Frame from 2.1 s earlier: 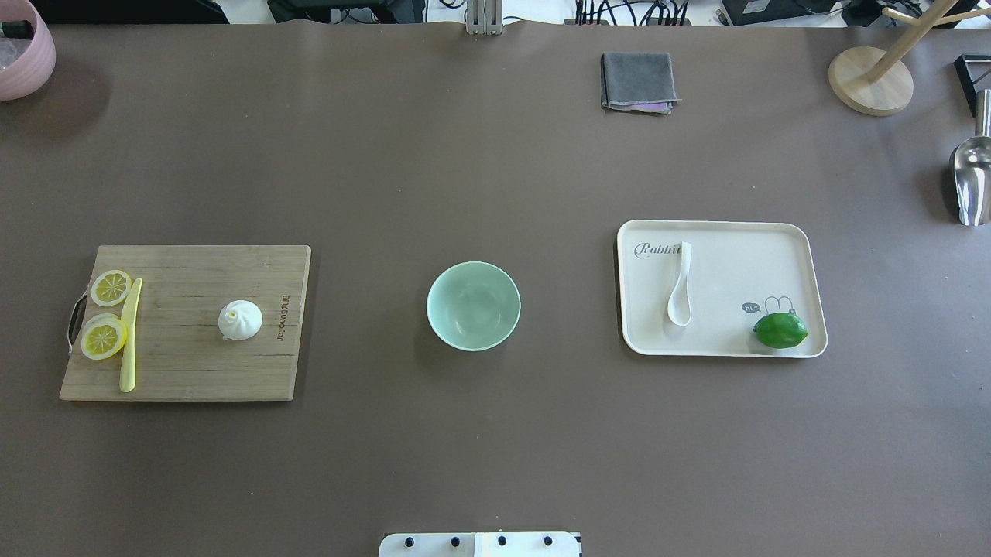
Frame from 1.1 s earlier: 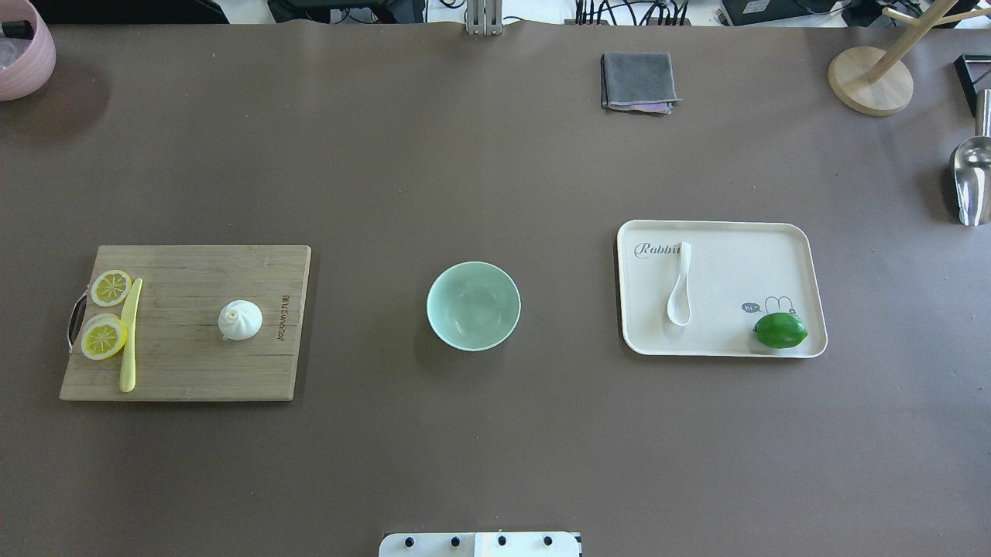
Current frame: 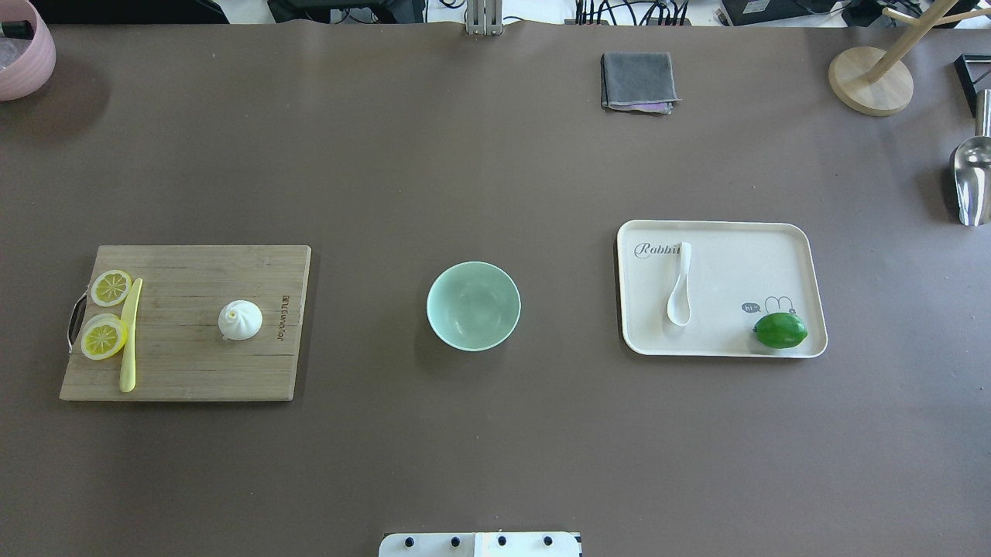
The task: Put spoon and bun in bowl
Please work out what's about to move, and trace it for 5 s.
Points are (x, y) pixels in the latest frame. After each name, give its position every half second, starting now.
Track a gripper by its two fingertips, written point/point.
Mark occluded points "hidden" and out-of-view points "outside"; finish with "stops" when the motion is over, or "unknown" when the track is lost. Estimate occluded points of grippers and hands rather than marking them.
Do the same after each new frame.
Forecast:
white ceramic spoon: (680, 288) (680, 288) (680, 288) (680, 288) (680, 288) (680, 288) (680, 288) (680, 288) (668, 284) (642, 277) (553, 283)
robot's left gripper: outside outside outside outside (20, 174)/(73, 188) (156, 188)/(208, 196) (198, 202)/(251, 210) (199, 204)/(251, 212) (196, 207)/(249, 214) (191, 229)/(243, 236) (195, 274)/(244, 284)
robot's right gripper: outside outside outside outside (851, 191)/(903, 183) (730, 222)/(782, 221) (693, 255)/(735, 257) (674, 269)/(710, 273) (679, 277)/(690, 278) (646, 262)/(655, 263) (553, 255)/(562, 258)

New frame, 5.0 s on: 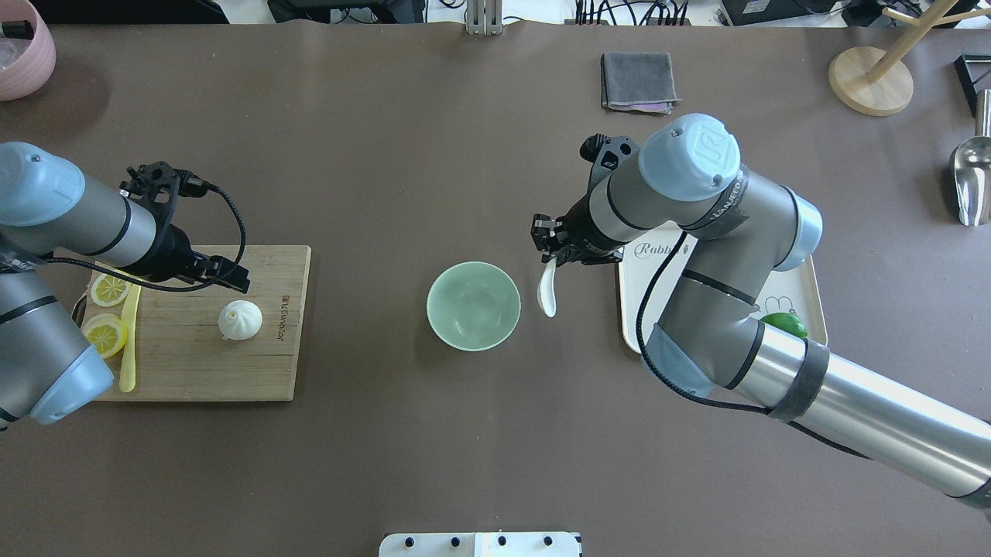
white ceramic spoon: (548, 283) (493, 305) (473, 297) stops
white steamed bun: (240, 320) (241, 321) (246, 324) (317, 301) (420, 288) (475, 300) (488, 322) stops
robot's left gripper: (195, 276)/(244, 285) (210, 307)/(252, 315) (239, 318)/(255, 321) (308, 292)/(320, 293) (424, 278)/(432, 278) (421, 282)/(467, 282) (266, 226)/(320, 232) (38, 179)/(88, 199) outside outside outside
robot's right gripper: (549, 256)/(558, 259) (493, 278)/(503, 281) (473, 261)/(493, 270) (497, 213)/(548, 240) (646, 212)/(700, 233) (711, 211)/(765, 228) (774, 203)/(829, 216) (904, 206)/(961, 206) outside outside outside

